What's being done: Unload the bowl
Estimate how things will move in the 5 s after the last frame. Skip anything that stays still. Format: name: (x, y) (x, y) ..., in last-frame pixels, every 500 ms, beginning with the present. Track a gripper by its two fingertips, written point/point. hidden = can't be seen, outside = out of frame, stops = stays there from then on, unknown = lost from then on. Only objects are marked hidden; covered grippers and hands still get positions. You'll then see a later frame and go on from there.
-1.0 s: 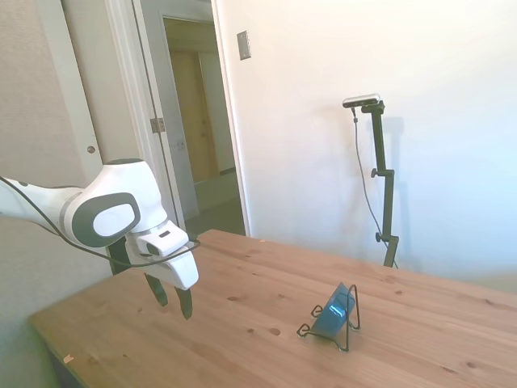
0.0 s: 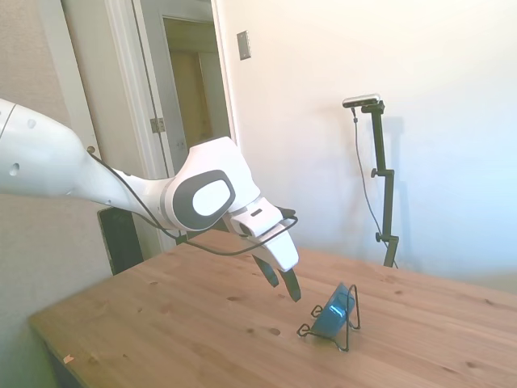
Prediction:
blue bowl: (334, 312) (334, 312) (334, 312) (334, 312) (334, 312) (334, 312) (333, 311) (325, 304) (309, 283) (294, 266) (283, 265)
gripper: (295, 295)/(276, 282) (319, 299)/(303, 288) (333, 304)/(317, 295) (342, 311)/(326, 302) (346, 315)/(330, 306) (349, 319)/(333, 310) (344, 316)/(336, 311) (341, 311)/(339, 310) (335, 290)/(335, 290) (296, 262)/(296, 262) (285, 254)/(285, 254)

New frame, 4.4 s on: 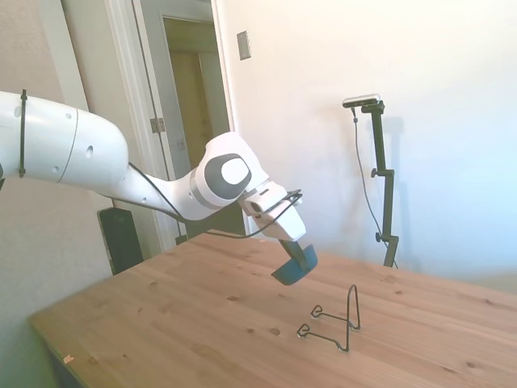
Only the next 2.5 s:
blue bowl: (296, 266) (285, 265) (275, 264) (265, 264) (266, 267) (267, 271)
gripper: (303, 265)/(303, 265) (285, 254)/(285, 254) (283, 257)/(283, 257) (277, 270)/(277, 270) (279, 276)/(279, 276) (279, 281)/(277, 278)

